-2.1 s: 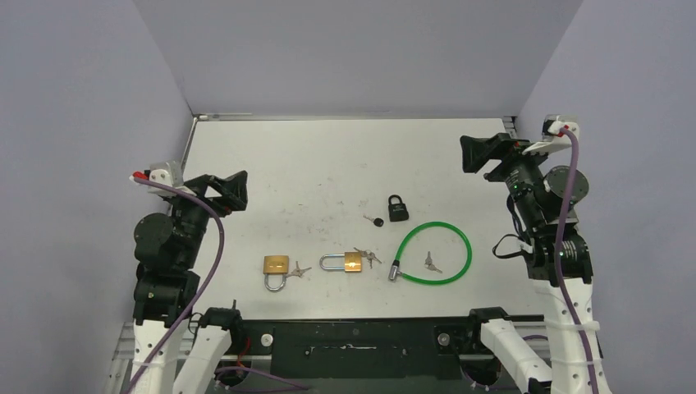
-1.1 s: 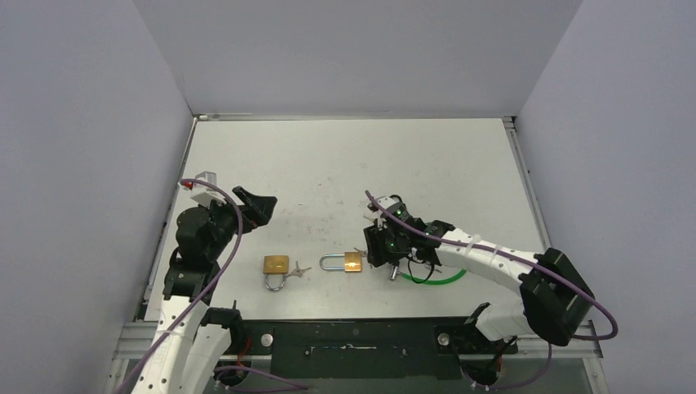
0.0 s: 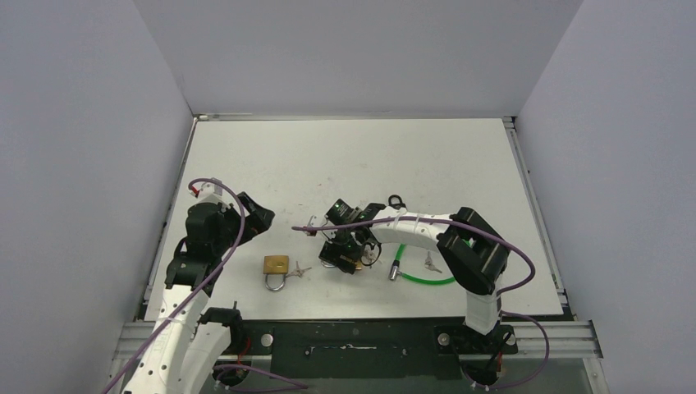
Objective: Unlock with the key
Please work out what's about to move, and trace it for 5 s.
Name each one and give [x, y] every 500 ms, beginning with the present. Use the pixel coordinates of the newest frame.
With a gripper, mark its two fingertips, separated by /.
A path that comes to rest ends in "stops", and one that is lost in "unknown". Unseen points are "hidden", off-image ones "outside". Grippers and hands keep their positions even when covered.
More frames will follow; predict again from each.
brass padlock with long shackle: [343, 261] [338, 247] [333, 233] stops
bunch of small silver keys: [368, 257] [368, 256] [368, 256] [368, 255] [368, 254] [367, 254] [365, 251] [354, 234] [343, 228] [344, 227] [349, 228]
robot's left gripper: [249, 225]/[272, 213] [247, 226]/[271, 213] [247, 226]/[271, 214] [248, 226]/[271, 213] [254, 226]/[276, 213] [256, 228]/[277, 215] [278, 240]/[292, 225] [313, 240]/[320, 225] [332, 218]/[342, 225] [352, 229]/[353, 232] [355, 225]/[355, 225]
robot's right gripper: [344, 270]/[351, 249] [335, 254]/[346, 241] [321, 237]/[343, 228] [351, 229]/[370, 221] [360, 247]/[368, 243] [363, 246]/[363, 246] [365, 244]/[365, 244] [350, 224]/[350, 224] [341, 216]/[341, 216] [341, 220]/[341, 220] [340, 218]/[352, 214]

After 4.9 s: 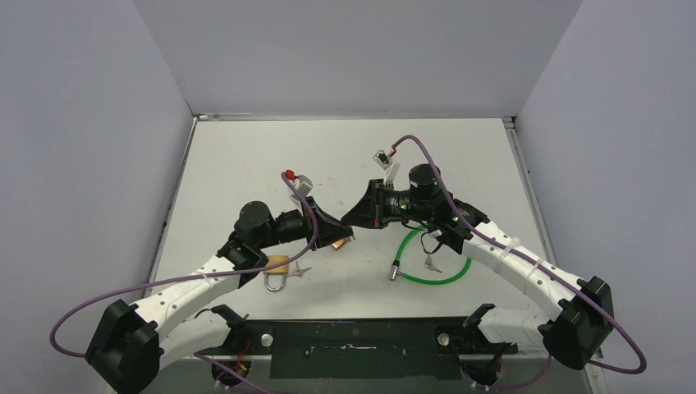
bunch of small silver keys: [349, 233] [347, 209] [344, 207] [341, 207] [340, 207] [355, 219] hidden hidden [358, 273] [355, 275] hidden
robot's left gripper: [353, 230]/[353, 230] [353, 211]/[353, 211] [349, 202]/[349, 202] [348, 202]/[348, 202] [346, 203]/[346, 203] [318, 209]/[331, 209] [346, 227]/[353, 238] [360, 253]/[360, 258] [363, 262]/[363, 265] [365, 265]/[365, 268] [367, 263]/[367, 274]
robot's right gripper: [341, 221]/[342, 221] [354, 223]/[363, 216] [354, 210]/[356, 209] [351, 210]/[351, 210] [349, 211]/[349, 211] [360, 208]/[360, 208] [363, 248]/[363, 248] [361, 256]/[361, 256] [363, 262]/[363, 262] stops

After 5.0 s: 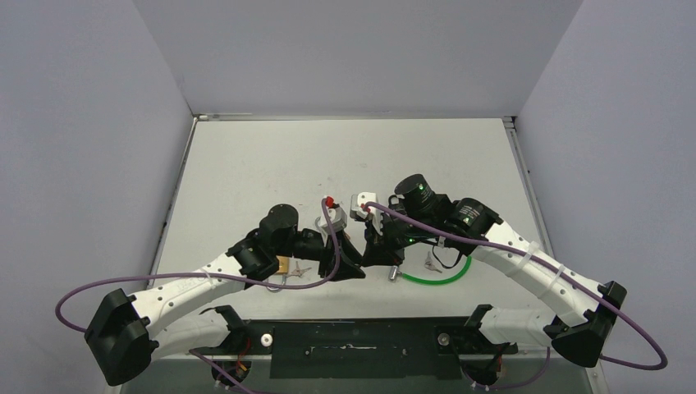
robot's left gripper: [367, 264]/[367, 273] [366, 267]/[366, 268] [369, 252]/[369, 252] [359, 218]/[359, 218] [351, 211]/[351, 211] stops
robot's right gripper: [362, 263]/[362, 263] [362, 264]/[362, 264] [359, 253]/[367, 229] [350, 229]/[359, 215] [342, 227]/[347, 218] [341, 229]/[342, 226] [342, 229]/[342, 228] [343, 231]/[343, 231] [348, 222]/[352, 215] [345, 221]/[348, 214] [345, 224]/[347, 220]

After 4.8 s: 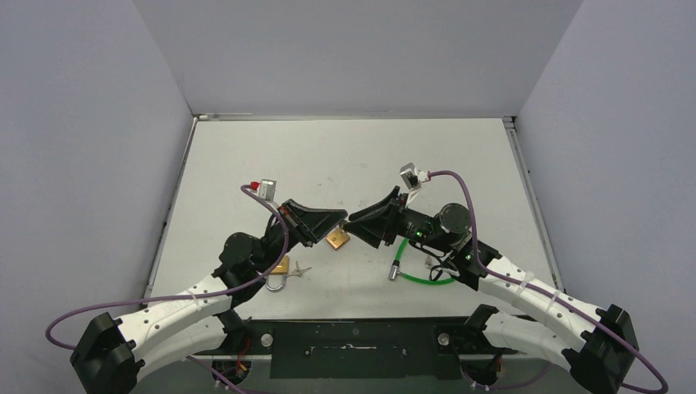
robot's left gripper: [346, 211]/[346, 211] [347, 211]/[347, 211] [337, 204]/[337, 208] [333, 209]/[340, 204] [330, 210]/[333, 208] [332, 210]/[332, 210] [330, 213]/[332, 211] [331, 209]/[331, 209] [336, 199]/[336, 199] [342, 210]/[342, 210] [343, 212]/[343, 212]
robot's right gripper: [345, 225]/[348, 219] [344, 221]/[344, 220] [346, 223]/[346, 223] [343, 218]/[343, 218] [331, 226]/[331, 226] [331, 229]/[331, 229] [333, 225]/[333, 225] [325, 233]/[337, 217] [344, 205]/[357, 192] [343, 226]/[341, 215] [338, 229]/[338, 229]

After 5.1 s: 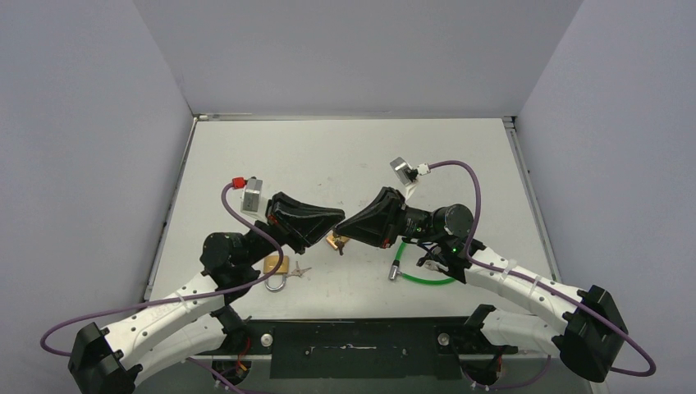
bunch of small silver keys: [339, 242] [342, 235] [341, 234] [339, 234] [339, 234] [339, 232] [353, 243] [368, 251] stops
robot's left gripper: [343, 212]/[343, 212] [342, 208]/[343, 217] [341, 209]/[341, 210] [341, 209]/[341, 209] [341, 209]/[341, 209] [336, 203]/[338, 207] [309, 202]/[329, 196] [320, 231]/[348, 223] [324, 240]/[350, 232] [328, 235]/[345, 234] [324, 241]/[342, 238]
robot's right gripper: [338, 229]/[338, 229] [341, 225]/[341, 225] [340, 225]/[340, 225] [340, 227]/[339, 223] [337, 226]/[337, 224] [338, 226]/[338, 226] [352, 238]/[352, 238] [367, 248]/[367, 248] [371, 252]/[371, 252] stops

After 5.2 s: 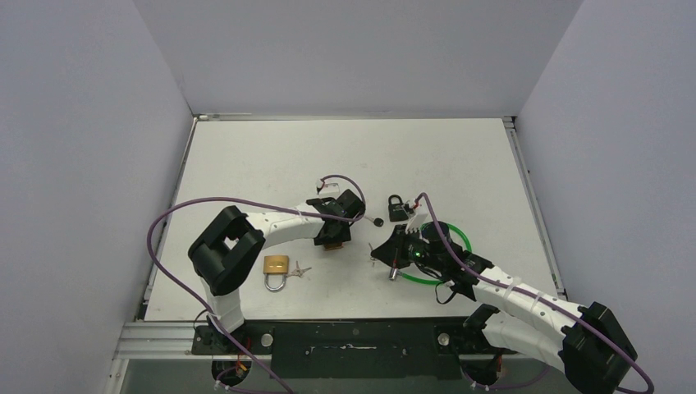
bunch of small silver keys: [372, 255] [355, 271] [349, 268] [345, 260] [347, 262] [345, 261] [345, 259] [341, 253] stops
robot's right gripper: [372, 253]/[372, 253] [356, 270]/[356, 270] [344, 260]/[344, 260] [344, 257]/[344, 257] [345, 260]/[345, 260] [344, 258]/[344, 258] [345, 256]/[345, 256] [340, 252]/[340, 252] stops

